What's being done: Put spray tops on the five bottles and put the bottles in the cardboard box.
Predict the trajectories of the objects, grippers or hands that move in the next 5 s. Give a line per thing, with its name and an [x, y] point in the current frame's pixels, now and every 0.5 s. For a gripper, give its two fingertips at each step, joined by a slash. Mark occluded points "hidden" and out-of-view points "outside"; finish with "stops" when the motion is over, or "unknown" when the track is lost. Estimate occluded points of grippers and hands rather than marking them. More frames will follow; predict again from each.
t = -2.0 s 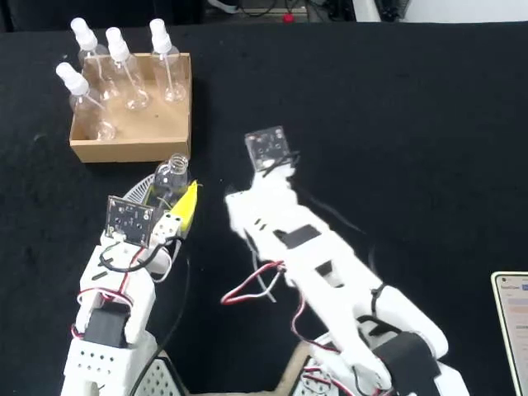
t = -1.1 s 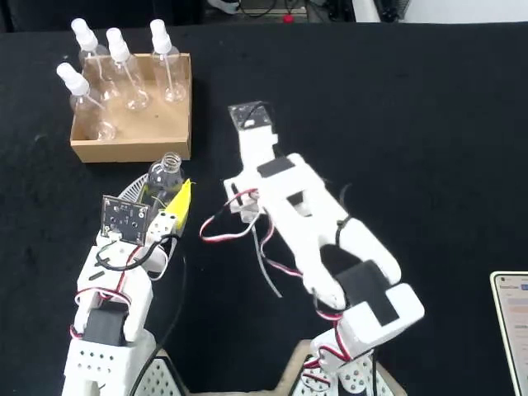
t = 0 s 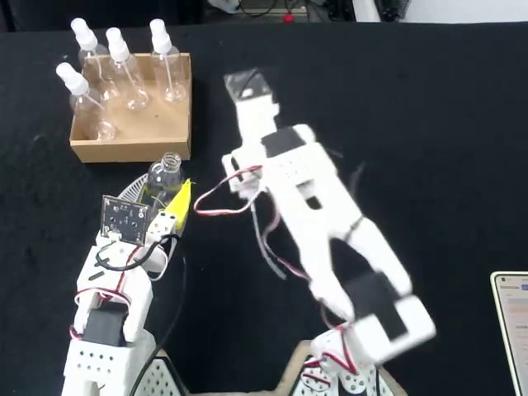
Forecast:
clear plastic bottle: [163, 182] [196, 193] [197, 189] [214, 196] [201, 191] stops
white spray top with tube: [251, 196] [252, 118] [247, 72] [216, 81] [232, 82] [229, 100] [218, 137] [209, 155] [209, 158] [205, 156] [203, 154]
left gripper: [152, 172]/[189, 179] [188, 180]/[224, 194] [187, 180]/[224, 186] [205, 186]/[241, 196] [191, 181]/[228, 188] stops
right gripper: [240, 179]/[258, 173] [237, 92]/[265, 86] [235, 39]/[265, 34] [205, 48]/[236, 45] [222, 49]/[252, 47] [219, 71]/[248, 68] [206, 111]/[232, 107] [196, 135]/[223, 130] [195, 142]/[223, 133] [186, 145]/[215, 129] [190, 126]/[211, 111]

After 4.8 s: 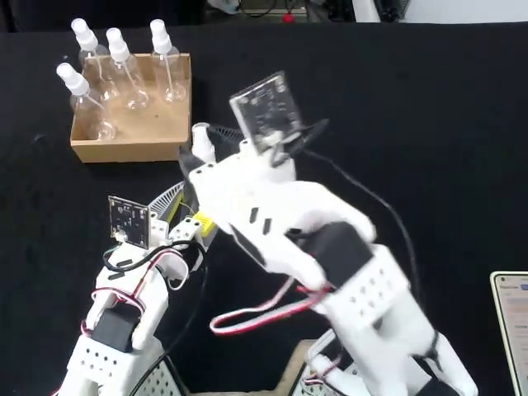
clear plastic bottle: [198, 190] [199, 190] [200, 190] [200, 190] [200, 191] [192, 185] [159, 156] [137, 135] [140, 125] [149, 115] [153, 103]
white spray top with tube: [203, 154] [203, 154] [203, 156] [204, 159] [204, 162] [195, 155] [150, 134] [114, 125] [120, 109] [136, 89] [144, 73]
left gripper: [187, 181]/[224, 187] [188, 181]/[225, 187] [188, 181]/[225, 187] [189, 181]/[226, 187] [189, 181]/[226, 187] [179, 173]/[218, 178] [138, 149]/[183, 147] [105, 135]/[156, 126] [111, 121]/[160, 114] [129, 104]/[171, 100] [135, 89]/[174, 84]
right gripper: [182, 147]/[210, 126] [203, 95]/[214, 89] [210, 96]/[217, 93] [212, 111]/[220, 107] [214, 126]/[222, 122] [277, 141]/[285, 138] [300, 164]/[307, 162] [288, 179]/[295, 177] [285, 182]/[291, 180] stops

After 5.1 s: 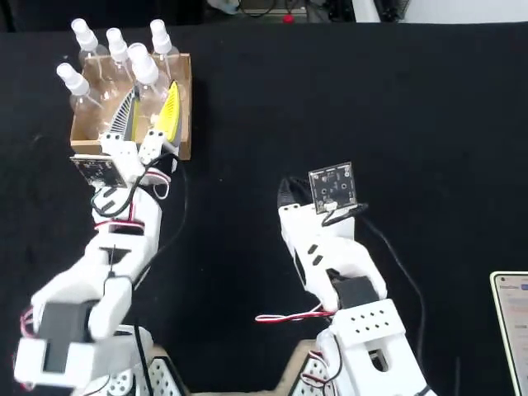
clear plastic bottle: [153, 101] [162, 108] [165, 106] [167, 110] [167, 111] [168, 113] [170, 116] stops
white spray top with tube: [145, 69] [158, 80] [161, 79] [164, 84] [165, 85] [167, 86] [171, 90] stops
left gripper: [136, 86]/[175, 81] [146, 93]/[182, 89] [149, 94]/[184, 90] [152, 100]/[185, 96] [153, 103]/[186, 98] [154, 105]/[187, 101] [154, 110]/[191, 105] stops

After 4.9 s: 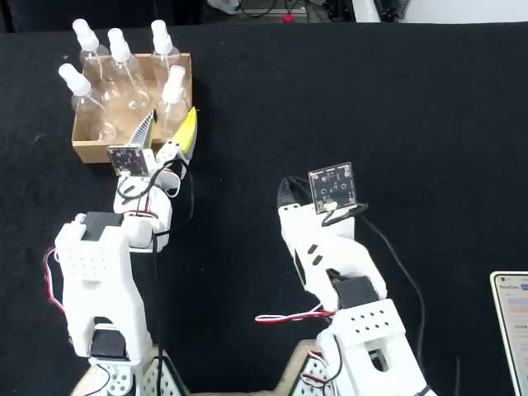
left gripper: [154, 110]/[195, 107] [153, 111]/[193, 109] [150, 119]/[191, 118] [146, 128]/[188, 129] [142, 148]/[187, 149] [121, 114]/[177, 116] [140, 126]/[187, 131] [141, 149]/[164, 151] [141, 172]/[146, 172] [138, 200]/[144, 200] [138, 231]/[144, 231]
right gripper: [284, 179]/[290, 177] [284, 179]/[290, 177] [284, 179]/[290, 177] [284, 179]/[290, 177] [284, 179]/[290, 177] [284, 179]/[290, 177] [284, 179]/[290, 177] [284, 179]/[290, 177] [284, 179]/[290, 177] [284, 179]/[290, 177] [295, 196]/[301, 193]

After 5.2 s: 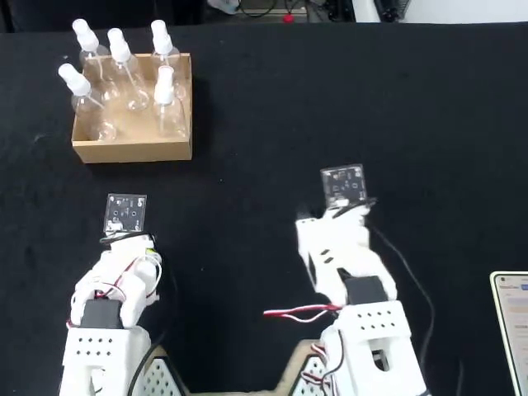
left gripper: [139, 244]/[144, 244] [139, 245]/[144, 245] [137, 236]/[143, 236] [134, 222]/[140, 222] [134, 221]/[140, 221] [134, 221]/[140, 221] [134, 221]/[140, 221] [134, 221]/[140, 221] [134, 221]/[140, 221] [137, 253]/[143, 253] [116, 259]/[122, 259]
right gripper: [302, 207]/[309, 205] [326, 240]/[332, 238] [332, 259]/[339, 258] [333, 260]/[340, 258] [334, 257]/[341, 255] [334, 255]/[341, 253] [332, 265]/[339, 263] stops

